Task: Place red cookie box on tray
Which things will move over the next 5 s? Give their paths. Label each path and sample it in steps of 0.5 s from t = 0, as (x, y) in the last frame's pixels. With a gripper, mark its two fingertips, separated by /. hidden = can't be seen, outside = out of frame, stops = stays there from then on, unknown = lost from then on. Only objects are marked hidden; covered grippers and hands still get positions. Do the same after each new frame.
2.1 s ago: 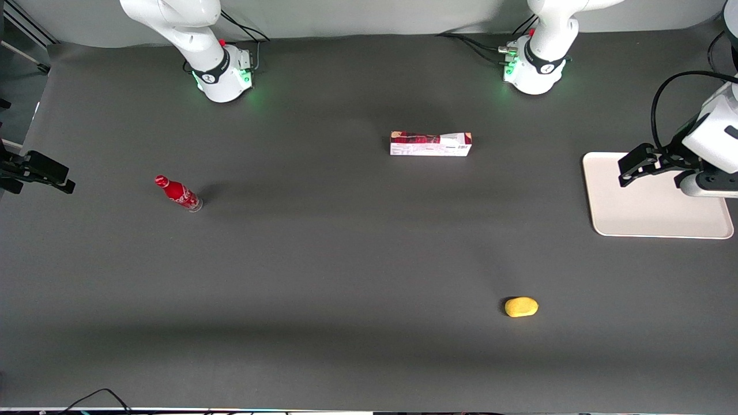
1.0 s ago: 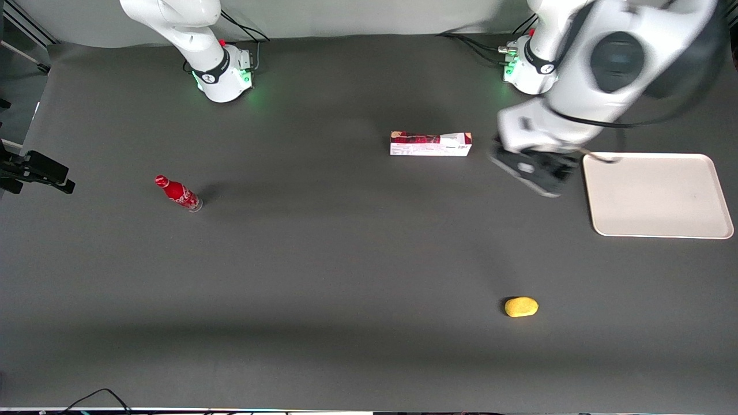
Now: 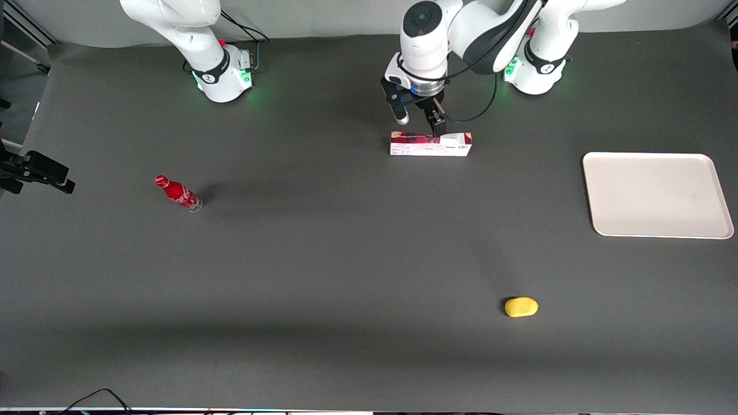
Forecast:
red cookie box: (430, 144) (430, 144) (430, 144) (430, 144) (430, 144) (430, 144) (430, 144) (430, 146) (430, 147) (430, 150) (439, 157)
gripper: (424, 109)/(436, 135) (421, 117)/(431, 141) (429, 120)/(435, 144) (429, 120)/(433, 145) (429, 120)/(433, 145) (430, 123)/(434, 148) (427, 124)/(431, 149) (429, 132)/(433, 157) (428, 137)/(432, 157) (429, 150)/(430, 154) (440, 160)/(442, 163)

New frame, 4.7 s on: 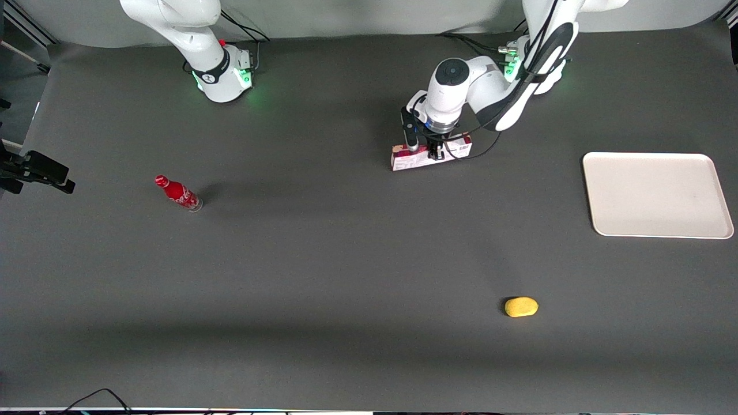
red cookie box: (431, 152) (442, 160) (548, 182) (658, 197) (731, 190) (690, 200) (654, 195) (636, 192) (629, 191) stops
gripper: (430, 153)/(431, 156) (442, 161)/(444, 163) (508, 182)/(512, 184) (664, 199)/(670, 199) (737, 190)/outside (681, 201)/(686, 201) (643, 193)/(647, 193) (629, 191)/(632, 191) (623, 191)/(626, 191) (617, 191)/(633, 191) (627, 198)/(659, 198)

